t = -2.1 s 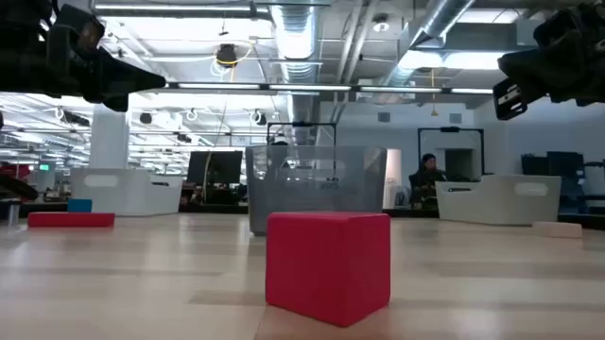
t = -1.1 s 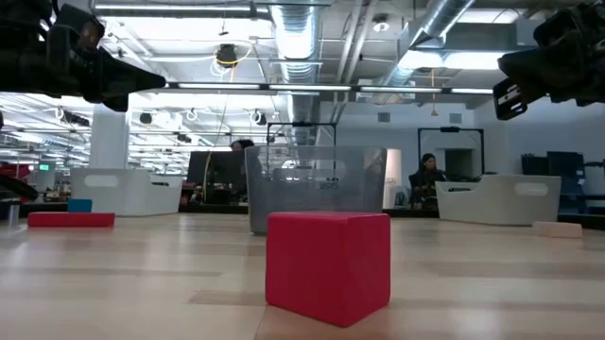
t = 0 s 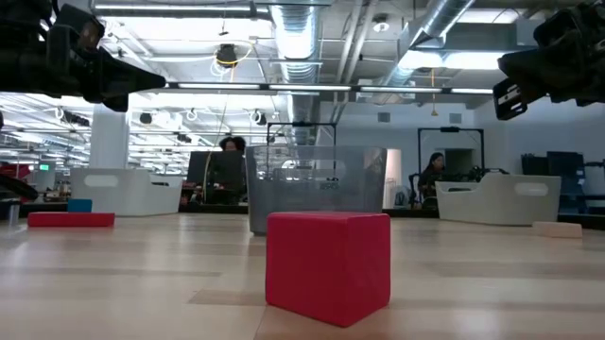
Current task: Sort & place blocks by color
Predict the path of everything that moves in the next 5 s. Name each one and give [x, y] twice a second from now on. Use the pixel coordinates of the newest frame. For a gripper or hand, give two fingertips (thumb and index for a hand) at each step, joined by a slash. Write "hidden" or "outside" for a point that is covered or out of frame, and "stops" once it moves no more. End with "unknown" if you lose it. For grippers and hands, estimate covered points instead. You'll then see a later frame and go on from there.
robot's left gripper: [166, 87]/[166, 87] [167, 86]/[167, 86] [165, 91]/[165, 91] [171, 103]/[171, 103] [169, 114]/[169, 114] [165, 127]/[166, 127] [173, 121]/[177, 118] [208, 113]/[214, 109] [271, 118]/[279, 117] [310, 169]/[328, 167] [328, 186]/[348, 185]
robot's right gripper: [503, 65]/[497, 70] [479, 76]/[475, 79] [459, 82]/[459, 86] [448, 125]/[451, 131] [444, 139]/[456, 147] [436, 139]/[449, 147] [427, 122]/[436, 131] [440, 134]/[452, 140] [440, 136]/[455, 142] [443, 142]/[460, 150] [441, 138]/[457, 147]

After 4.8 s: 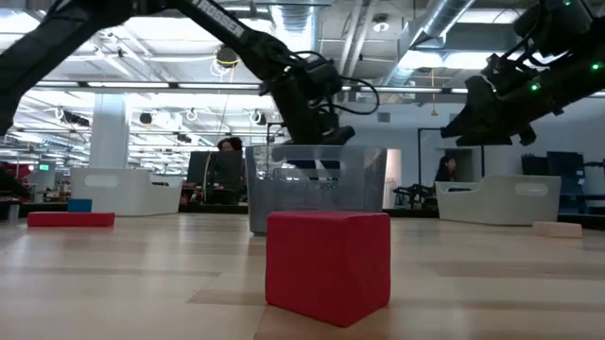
hand on the left: outside outside outside outside outside outside outside outside outside [254, 4]/[279, 24] [217, 8]/[248, 40]
robot's left gripper: [321, 184]/[340, 182] [324, 197]/[344, 198] [316, 197]/[336, 199] [308, 185]/[321, 188] [339, 163]/[320, 170] [343, 184]/[316, 190] [343, 198]/[317, 203] [342, 201]/[316, 206] [340, 202]/[314, 209] [337, 199]/[312, 209] [338, 196]/[318, 205]
robot's right gripper: [440, 136]/[456, 146] [446, 148]/[462, 157] [446, 150]/[462, 159] [445, 147]/[461, 156] [447, 151]/[462, 158] [451, 155]/[464, 161] [452, 155]/[464, 161] [452, 155]/[464, 160] [451, 154]/[464, 159] [448, 149]/[460, 155] [447, 148]/[459, 154]

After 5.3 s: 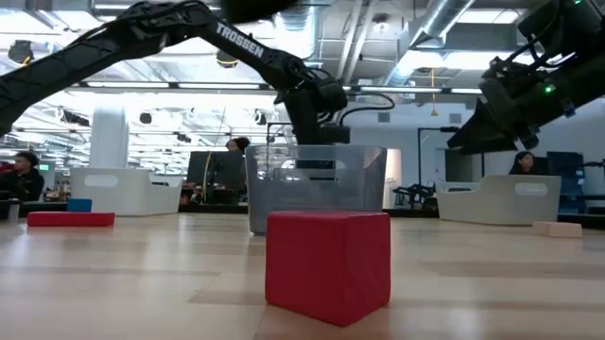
hand on the left: outside outside outside outside outside outside outside [25, 0]/[120, 56] [37, 0]/[127, 87] [46, 1]/[101, 127] [55, 2]/[76, 166]
robot's left gripper: [328, 183]/[329, 191] [321, 192]/[342, 195] [305, 205]/[327, 209] [306, 205]/[324, 208] [302, 207]/[312, 209] [299, 197]/[305, 200] [310, 198]/[313, 202] [318, 197]/[318, 200] [313, 202]/[313, 204] [309, 208]/[309, 210] [313, 207]/[313, 208]
robot's right gripper: [446, 146]/[459, 155] [446, 144]/[460, 156] [449, 139]/[459, 153] [451, 135]/[460, 151] [452, 136]/[460, 151] [455, 136]/[461, 150] stops

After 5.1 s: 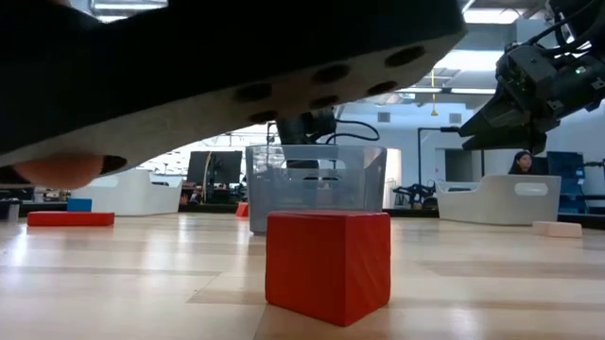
beige triangular block: hidden hidden hidden [324, 153] [301, 133] [260, 98] [261, 57] [262, 93] [246, 117] [201, 132] [155, 155]
robot's left gripper: [313, 207]/[313, 208] [316, 195]/[317, 196] [325, 168]/[326, 167] [326, 140]/[327, 138] [294, 130]/[295, 128] [249, 92]/[250, 89] [264, 46]/[262, 38] [273, 90]/[273, 83] [249, 124]/[250, 122] [192, 132]/[196, 130] [149, 151]/[157, 151]
robot's right gripper: [457, 134]/[463, 149] [456, 134]/[463, 149] [458, 133]/[464, 148] [461, 123]/[464, 139] [470, 112]/[472, 130] [456, 105]/[460, 123] [438, 84]/[432, 92] [414, 108]/[409, 107] [388, 105]/[386, 103] [391, 99]/[389, 98] [390, 99]/[388, 98]

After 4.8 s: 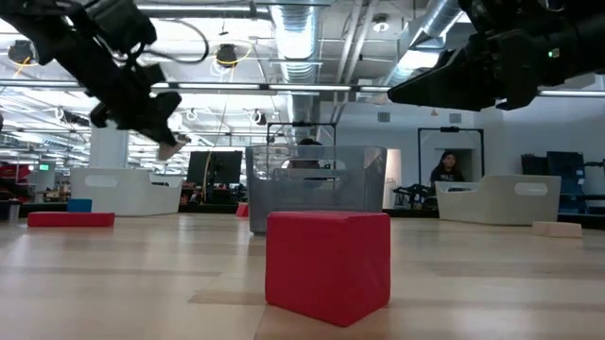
beige triangular block: [170, 149] [133, 163] hidden hidden hidden hidden hidden hidden hidden hidden hidden
robot's left gripper: [163, 144]/[171, 145] [129, 161]/[138, 162] [120, 182]/[129, 184] [115, 182]/[131, 186] [129, 166]/[143, 169] [200, 104]/[205, 100] [250, 86]/[253, 81] [297, 89]/[303, 77] [411, 92]/[426, 81] [496, 111]/[518, 104] [542, 109]/[570, 99]
robot's right gripper: [389, 99]/[387, 98] [387, 100]/[387, 101] [382, 102]/[385, 105] [383, 101]/[385, 105] [383, 99]/[390, 104] [406, 88]/[415, 89] [452, 48]/[459, 55] [464, 72]/[472, 80] [472, 76]/[482, 83] [480, 71]/[488, 83] [484, 57]/[492, 71]

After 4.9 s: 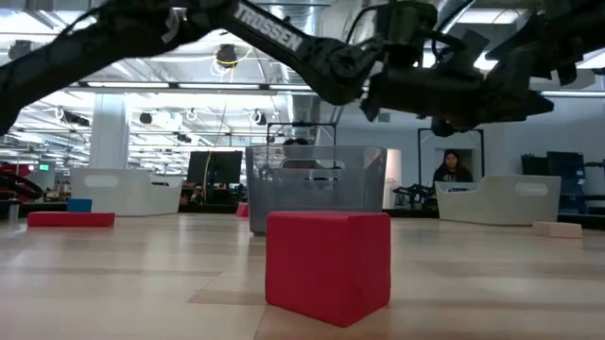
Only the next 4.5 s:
beige rectangular block: [557, 230] [557, 230] [557, 230] [557, 230] [557, 230] [558, 230] [565, 230] [559, 225] [530, 177] [494, 141]
robot's left gripper: [533, 112]/[560, 103] [540, 138]/[567, 130] [540, 168]/[566, 164] [538, 181]/[564, 184] [547, 212]/[577, 219] [549, 232]/[579, 240] [552, 232]/[578, 239] [552, 232]/[571, 237] [518, 159]/[531, 161] [479, 137]/[490, 139]
robot's right gripper: [484, 58]/[492, 71] [485, 36]/[489, 52] [491, 5]/[491, 25] outside/[492, 17] outside/[491, 16] outside/[491, 16] stops

